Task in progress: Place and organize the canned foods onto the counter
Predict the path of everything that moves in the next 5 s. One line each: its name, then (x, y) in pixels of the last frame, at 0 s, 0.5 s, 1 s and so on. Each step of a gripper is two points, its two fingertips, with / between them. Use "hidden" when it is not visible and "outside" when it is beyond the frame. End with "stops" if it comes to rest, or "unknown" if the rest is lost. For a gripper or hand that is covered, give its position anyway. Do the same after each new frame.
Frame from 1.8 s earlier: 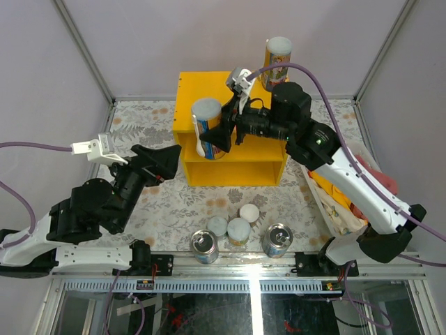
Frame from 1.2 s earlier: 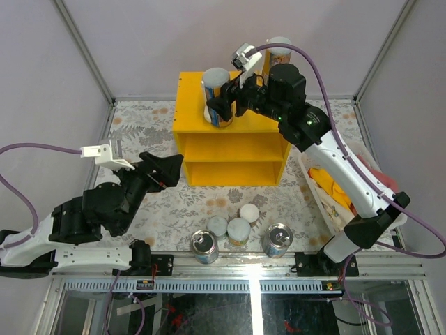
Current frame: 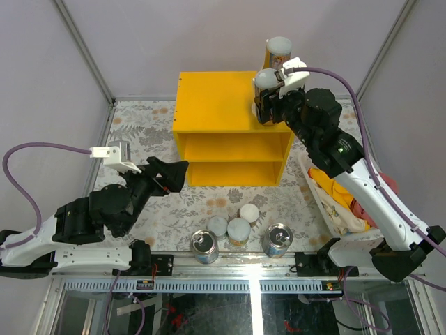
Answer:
tall yellow can with white lid: (267, 97) (268, 90) (249, 79) (243, 72) (241, 66) stops
robot's left gripper: (166, 164)/(189, 162) (169, 165)/(192, 163) (171, 166)/(194, 165) (171, 168)/(194, 167) (171, 169)/(195, 168) (170, 170)/(194, 168) (172, 170)/(195, 170) (172, 170)/(195, 170) (173, 171)/(196, 170) (174, 174)/(197, 172) (182, 187)/(205, 185)
robot's right gripper: (256, 97)/(277, 88) (256, 90)/(276, 82) (237, 80)/(257, 71) (232, 72)/(251, 65) (230, 64)/(250, 58) (231, 64)/(251, 58) (231, 65)/(252, 59) (229, 68)/(256, 61) (226, 74)/(254, 65) (244, 127)/(271, 116) (249, 180)/(271, 172)

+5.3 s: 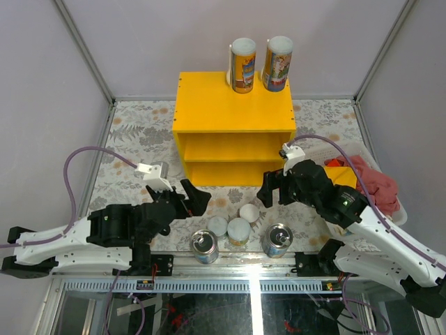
robot's right gripper: (257, 194)/(279, 187) (267, 206)/(291, 199) (262, 230)/(286, 218) (262, 241)/(287, 229) (268, 245)/(293, 235) (270, 248)/(295, 239) (267, 249)/(291, 239) (264, 244)/(288, 234) (264, 242)/(287, 233) (263, 241)/(286, 231) (263, 237)/(285, 226)

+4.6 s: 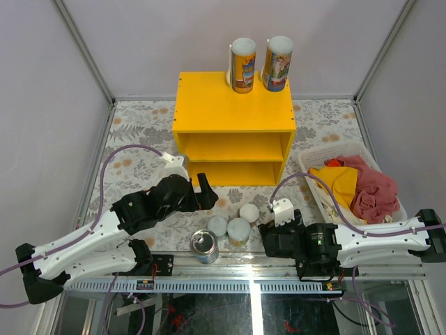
light blue Progresso soup can: hidden (272, 230) (269, 225) (261, 213) (252, 202) (249, 189) (256, 164) (266, 132) (268, 111) (273, 104) (276, 99)
robot's right gripper: (264, 240)/(286, 230) (261, 236)/(284, 224) (256, 230)/(279, 217) (247, 219)/(271, 203) (239, 205)/(264, 186) (229, 206)/(255, 185) (233, 176)/(263, 157) (250, 134)/(283, 121) (254, 111)/(287, 102) (260, 101)/(291, 96) (262, 93)/(292, 90)

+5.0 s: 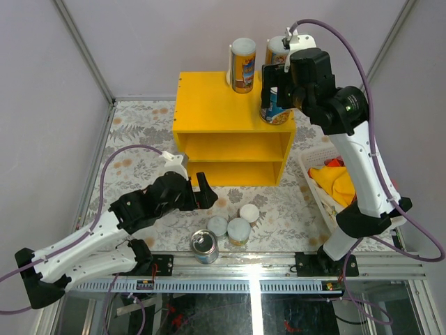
robot's left gripper: (195, 197)/(218, 196) (195, 195)/(217, 194) (195, 195)/(217, 193) (195, 194)/(217, 193) (195, 194)/(217, 193) (191, 195)/(213, 193) (185, 200)/(206, 195) (182, 201)/(202, 194) (180, 203)/(198, 192) (177, 204)/(195, 192) (176, 204)/(194, 191)
robot's right gripper: (262, 93)/(292, 90) (261, 88)/(290, 84) (260, 91)/(290, 87) (264, 93)/(295, 89) (271, 98)/(302, 94) (272, 120)/(300, 115) (262, 126)/(284, 118) (219, 208)/(237, 183) (216, 240)/(232, 214) (207, 243)/(225, 220) (201, 248)/(218, 225)

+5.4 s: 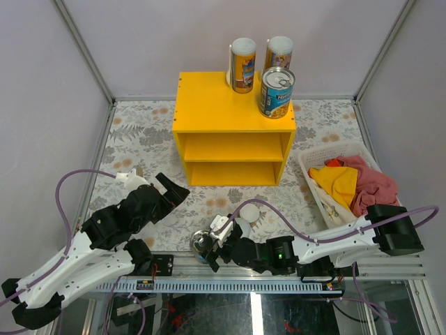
dark blue pull-tab can: (204, 246) (204, 247) (203, 248) (201, 248) (199, 249) (197, 248) (194, 244) (195, 240) (194, 237) (194, 222) (197, 196)
robot's left gripper: (172, 205)/(189, 191) (172, 206)/(189, 191) (172, 206)/(188, 191) (172, 207)/(189, 192) (172, 207)/(189, 192) (172, 208)/(190, 193) (171, 207)/(189, 193) (169, 208)/(186, 193) (167, 208)/(184, 193) (165, 207)/(182, 193) (163, 207)/(179, 192)
robot's right gripper: (200, 253)/(215, 230) (200, 258)/(214, 233) (200, 261)/(213, 237) (201, 264)/(213, 239) (197, 265)/(209, 240) (189, 258)/(201, 234) (186, 253)/(198, 230) (187, 248)/(199, 226) (188, 245)/(199, 222) (181, 239)/(193, 214) (182, 223)/(198, 197)

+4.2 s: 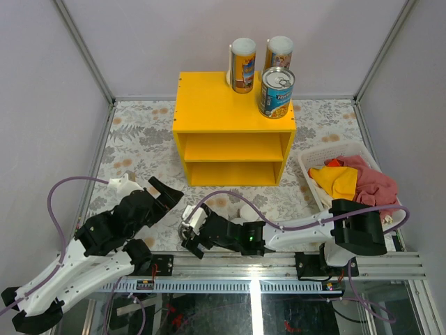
dark blue pull-tab can: (192, 236) (195, 210) (198, 184) (212, 145) (226, 114) (233, 99) (237, 97) stops
robot's left gripper: (166, 208)/(183, 193) (164, 207)/(180, 192) (163, 207)/(179, 192) (166, 205)/(184, 192) (171, 205)/(190, 194) (172, 206)/(191, 195) (174, 205)/(194, 195) (174, 205)/(195, 195) (176, 206)/(196, 196) stops
robot's right gripper: (185, 243)/(197, 220) (179, 233)/(193, 207) (183, 208)/(202, 182) (197, 144)/(227, 124) (214, 106)/(245, 95) (217, 97)/(247, 90) (223, 92)/(253, 87) stops

